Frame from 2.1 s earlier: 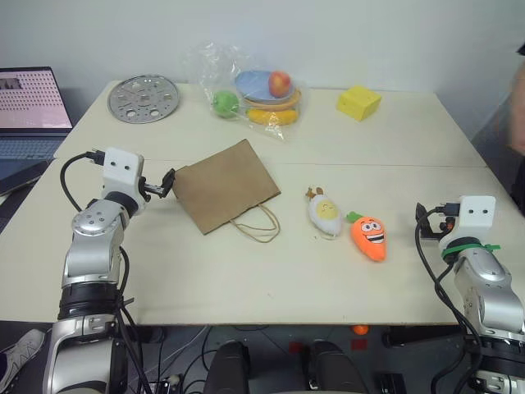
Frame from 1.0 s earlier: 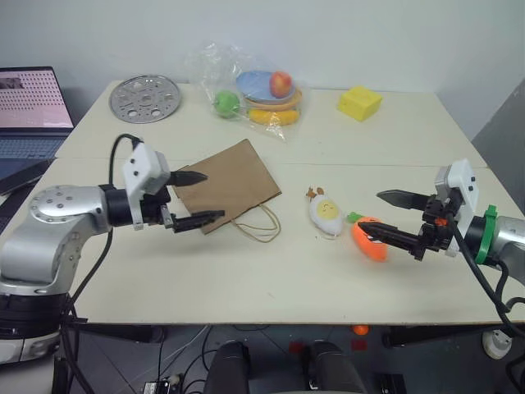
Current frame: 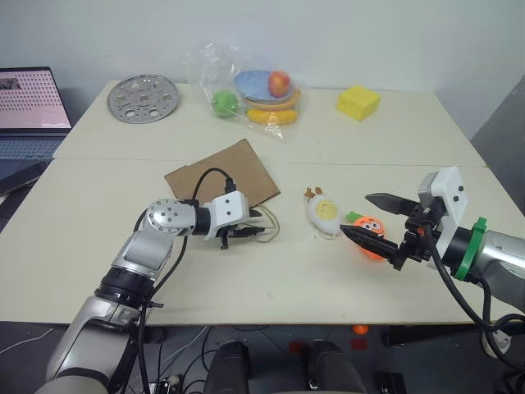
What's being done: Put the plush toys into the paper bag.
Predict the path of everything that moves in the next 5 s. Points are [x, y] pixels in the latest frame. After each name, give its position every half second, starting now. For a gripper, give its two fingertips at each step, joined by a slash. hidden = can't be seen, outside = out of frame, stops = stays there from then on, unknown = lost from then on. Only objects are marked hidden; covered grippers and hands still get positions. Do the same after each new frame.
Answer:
brown paper bag: [225, 186] [226, 188] [228, 191] [230, 193] [223, 181] [219, 175] [221, 177] [223, 179] [223, 179] [227, 178] [232, 177]
white and yellow egg plush toy: [324, 213] [324, 213] [324, 213] [324, 213] [324, 213] [324, 212] [322, 212] [326, 209] [305, 175] hidden hidden
left gripper: [266, 229]/[262, 214] [260, 199]/[258, 192] [255, 168]/[253, 163] [249, 137]/[248, 134] [233, 116]/[231, 112] [231, 124]/[229, 121] [240, 131]/[238, 128] [244, 134]/[243, 130] [244, 133]/[243, 129] [254, 135]/[252, 132] [265, 140]/[264, 136]
right gripper: [340, 227]/[364, 197] [312, 223]/[332, 201] [277, 220]/[291, 206] [243, 218]/[249, 212] [240, 202]/[246, 197] [251, 193]/[261, 187] [309, 221]/[339, 205] [322, 221]/[335, 213] [309, 189]/[321, 182] [269, 186]/[280, 176] [229, 188]/[241, 176]

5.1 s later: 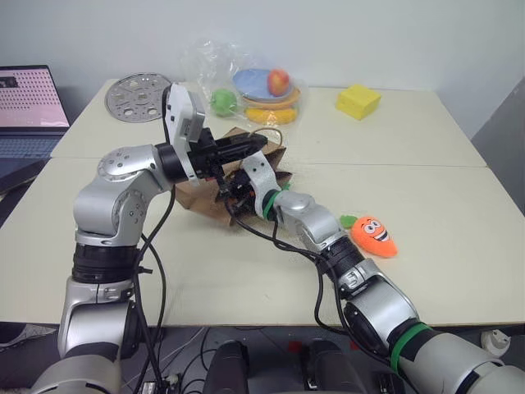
brown paper bag: [233, 176] [234, 180] [235, 183] [235, 183] [235, 183] [235, 183] [235, 183] [235, 183] [235, 183] [246, 175] [267, 181]
white and yellow egg plush toy: hidden hidden [234, 191] [234, 191] [234, 191] [235, 190] [233, 189] [233, 189] [233, 189] [251, 183] hidden
orange carrot plush toy: [372, 236] [371, 235] [369, 234] [347, 221] [299, 193] [261, 178] [255, 180] [255, 182] [259, 182] [270, 163] hidden
left gripper: [267, 140]/[266, 137] [264, 146]/[262, 143] [263, 149]/[261, 146] [265, 148]/[263, 144] [265, 147]/[263, 143] [268, 150]/[267, 146] [269, 152]/[267, 148] [268, 153]/[266, 150] [270, 152]/[268, 149] [286, 121]/[283, 117] [287, 124]/[285, 120]
right gripper: [221, 189]/[233, 176] [293, 215]/[318, 199] [351, 239]/[381, 225] [344, 235]/[366, 226] [305, 205]/[316, 199] [264, 186]/[275, 177] [255, 194]/[269, 176] [274, 226]/[293, 205] [271, 243]/[279, 229] [303, 184]/[307, 180] [298, 171]/[302, 167]

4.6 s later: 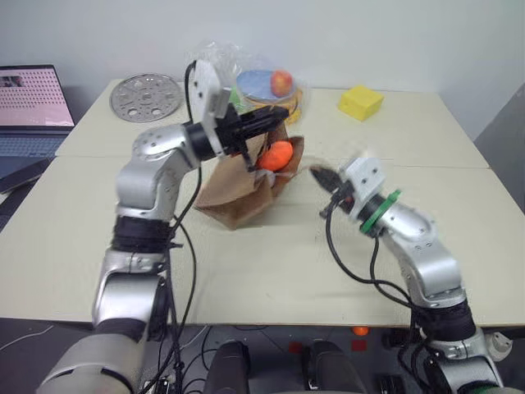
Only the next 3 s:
brown paper bag: [249, 173] [272, 183] [287, 188] [292, 186] [293, 185] [294, 185] [318, 196]
left gripper: [290, 113]/[287, 109] [287, 127]/[284, 123] [278, 146]/[270, 134] [266, 181]/[246, 157] [271, 197]/[243, 174] [275, 190]/[261, 183] [289, 194]/[285, 190]
right gripper: [310, 170]/[313, 167] [295, 171]/[300, 167] [294, 175]/[302, 160] [330, 171]/[342, 143] [344, 187]/[360, 154] [348, 199]/[369, 166] [401, 194]/[425, 161]

